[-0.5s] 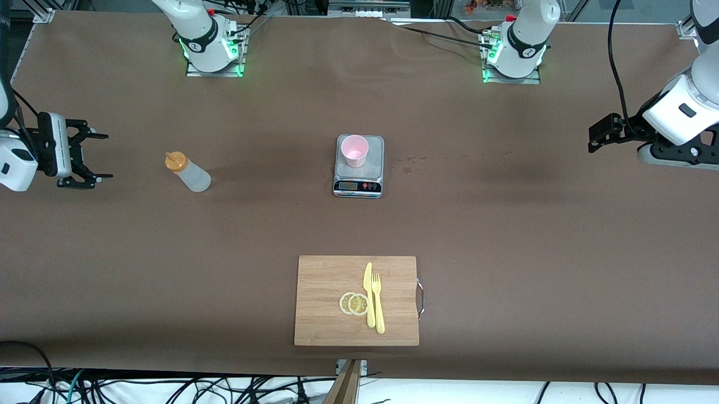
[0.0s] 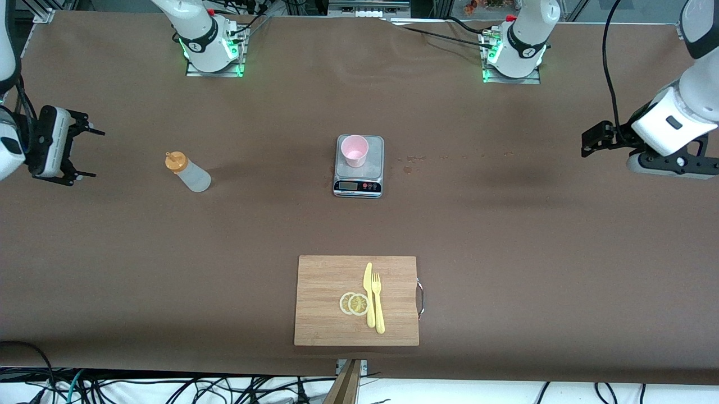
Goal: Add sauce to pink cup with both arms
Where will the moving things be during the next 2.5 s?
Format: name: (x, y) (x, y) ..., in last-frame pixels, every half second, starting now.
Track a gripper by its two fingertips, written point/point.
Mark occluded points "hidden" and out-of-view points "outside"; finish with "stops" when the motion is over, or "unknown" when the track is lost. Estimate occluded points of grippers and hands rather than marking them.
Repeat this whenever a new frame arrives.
robot's right gripper: (91, 173)/(101, 135) (59, 155)/(89, 123) (60, 140)/(101, 122) (68, 128)/(111, 118) (63, 130)/(109, 120) (67, 137)/(112, 127)

